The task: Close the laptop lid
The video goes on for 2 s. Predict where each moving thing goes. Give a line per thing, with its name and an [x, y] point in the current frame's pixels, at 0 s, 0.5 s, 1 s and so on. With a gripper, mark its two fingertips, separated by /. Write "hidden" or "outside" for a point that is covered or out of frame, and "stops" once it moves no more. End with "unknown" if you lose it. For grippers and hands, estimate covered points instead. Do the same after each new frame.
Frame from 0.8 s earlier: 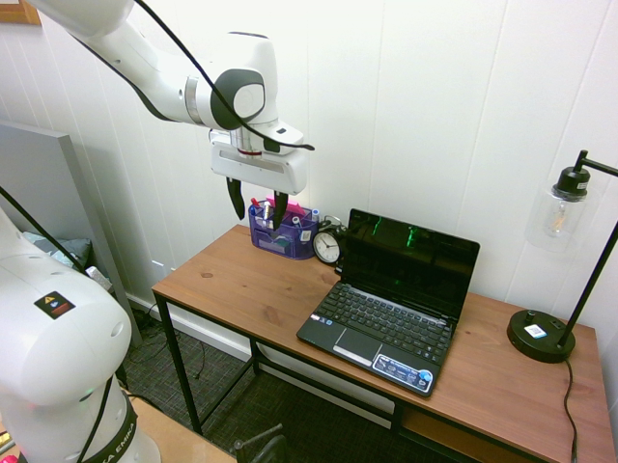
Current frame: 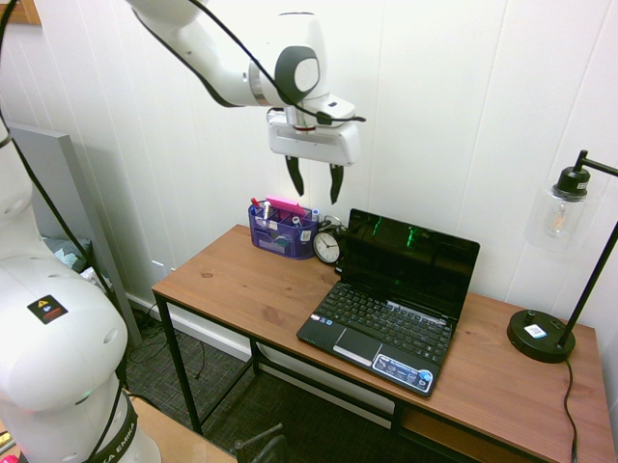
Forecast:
robot gripper: [301, 196]/[333, 204] [359, 198]/[387, 206] [392, 213]/[410, 220] [407, 228]/[414, 231] [406, 247]/[410, 248]

